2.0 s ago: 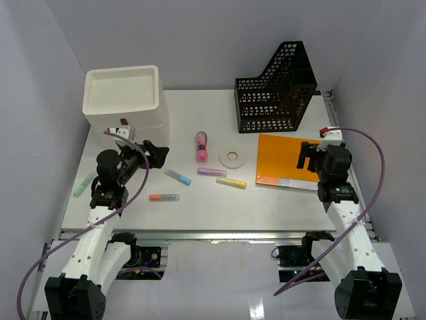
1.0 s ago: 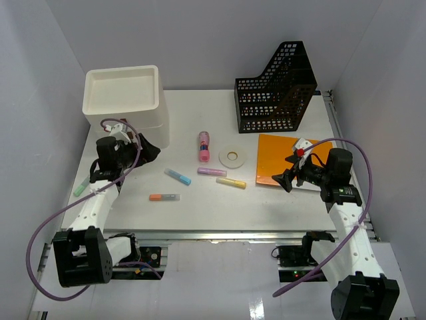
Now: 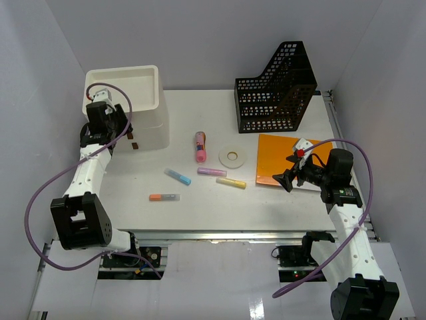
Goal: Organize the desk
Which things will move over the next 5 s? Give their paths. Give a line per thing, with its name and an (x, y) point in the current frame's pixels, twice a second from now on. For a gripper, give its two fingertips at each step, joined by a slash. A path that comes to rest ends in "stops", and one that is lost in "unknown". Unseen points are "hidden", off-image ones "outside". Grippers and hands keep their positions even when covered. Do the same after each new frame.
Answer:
white top drawer: (126, 106) (126, 106) (125, 115) (123, 130) stops
robot's left gripper: (119, 127)/(130, 123) (123, 125)/(126, 124) (122, 133)/(123, 133) (123, 150)/(124, 150) (119, 157)/(135, 150) (137, 155)/(154, 149) (177, 159)/(193, 158) (202, 147)/(223, 147) (199, 136)/(217, 135) (196, 146)/(209, 146) (200, 148)/(210, 148)

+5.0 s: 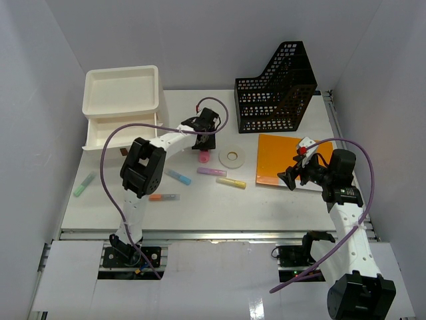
pink-capped tube of pens: (204, 147) (196, 117) (146, 117) (125, 127) (137, 130) (132, 139) (132, 139) (128, 137) (133, 117) (134, 109) hidden
white top drawer: (124, 133) (124, 133) (124, 133) (124, 133) (124, 133) (124, 133) (124, 133) (120, 130) (123, 113) (125, 103) (125, 100)
robot's left gripper: (200, 148)/(210, 148) (190, 116)/(201, 116) (142, 120)/(149, 110) (123, 133)/(125, 121) (122, 129)/(127, 108) (116, 138)/(116, 138) (130, 165)/(130, 165) (122, 154)/(122, 154) (120, 147)/(125, 136) (125, 134)/(133, 115) (125, 137)/(131, 126)

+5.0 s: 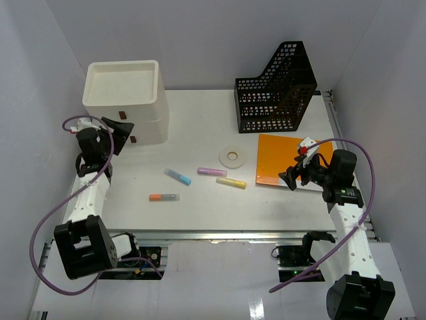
white middle drawer: (130, 115) (130, 115) (130, 115) (130, 115) (130, 115) (130, 113) (129, 121) (127, 132) stops
robot's left gripper: (125, 137)/(132, 125) (126, 138)/(133, 134) (125, 132)/(135, 131) (127, 132)/(127, 132) (118, 133)/(136, 132) (127, 128)/(130, 128) (128, 132)/(128, 132) (122, 149)/(128, 147) (120, 156)/(135, 145) (119, 162)/(136, 153) (122, 163)/(136, 156)
robot's right gripper: (279, 173)/(294, 159) (279, 173)/(294, 159) (279, 174)/(294, 159) (279, 174)/(294, 159) (279, 174)/(294, 159) (279, 174)/(295, 159) (279, 174)/(294, 159) (278, 174)/(293, 159) (247, 190)/(253, 170) (235, 192)/(241, 176) (233, 189)/(235, 184)

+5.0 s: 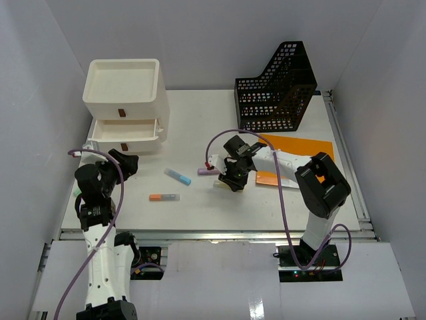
yellow highlighter: (228, 187) (172, 128) (132, 129) hidden hidden hidden hidden hidden hidden hidden hidden
orange highlighter: (164, 197) (164, 197) (164, 197) (164, 197) (164, 197) (164, 197) (164, 198) (162, 201) (152, 161) (122, 133) (130, 138)
robot's left gripper: (122, 163)/(136, 156) (124, 164)/(139, 156) (139, 191)/(146, 175) (145, 203)/(152, 185) (150, 208)/(156, 189) (153, 204)/(163, 186) (157, 204)/(165, 193) (157, 200)/(161, 195) (149, 153)/(153, 148) (120, 138)/(123, 126) (129, 137)/(137, 119)
robot's right gripper: (233, 190)/(234, 185) (178, 132)/(178, 126) (136, 133)/(137, 127) (132, 128)/(140, 112) (155, 139)/(161, 117) (236, 163)/(246, 146) (261, 162)/(273, 146) (265, 160)/(277, 143) (266, 160)/(279, 144) stops

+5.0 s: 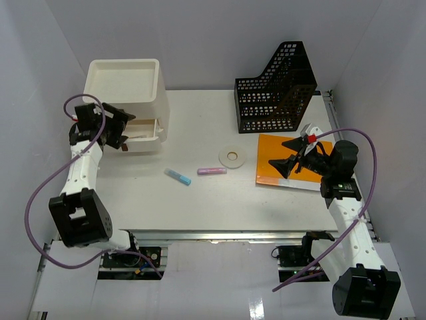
blue highlighter: (178, 177) (178, 177) (178, 177) (178, 177) (177, 177) (184, 177) (141, 128) (129, 131) hidden (130, 129) (130, 129)
robot's left gripper: (127, 136)/(135, 117) (173, 161)/(187, 152) (171, 189)/(187, 175) (172, 188)/(184, 174) (177, 181)/(182, 177) (183, 181)/(187, 178) (144, 129)/(146, 124) (125, 136)/(131, 117) (131, 137)/(146, 126) (145, 164)/(161, 162) (159, 187)/(168, 177)
robot's right gripper: (269, 159)/(282, 143) (269, 159)/(282, 143) (270, 159)/(283, 142) (270, 159)/(283, 142) (270, 159)/(283, 142) (271, 159)/(284, 142) (270, 160)/(283, 143) (267, 168)/(278, 150) (233, 191)/(229, 170) (217, 182)/(212, 162) (213, 174)/(212, 170)

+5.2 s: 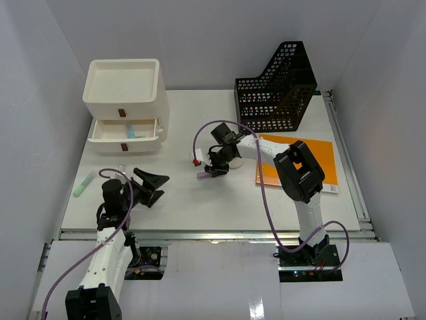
purple highlighter: (212, 174) (207, 176) (204, 177) (203, 172) (175, 154) (139, 133) (138, 130) (145, 127) stops
robot's left gripper: (163, 191)/(168, 178) (186, 193)/(191, 179) (196, 174)/(199, 165) (199, 165)/(200, 162) (177, 145)/(179, 142) (130, 128)/(131, 124) (119, 130)/(127, 114) (81, 156)/(89, 134) (85, 190)/(83, 171) (80, 194)/(76, 177) (83, 196)/(79, 180)
robot's right gripper: (212, 177)/(211, 172) (208, 183)/(207, 178) (203, 179)/(203, 174) (200, 176)/(202, 169) (227, 162)/(231, 147) (254, 168)/(259, 151) stops

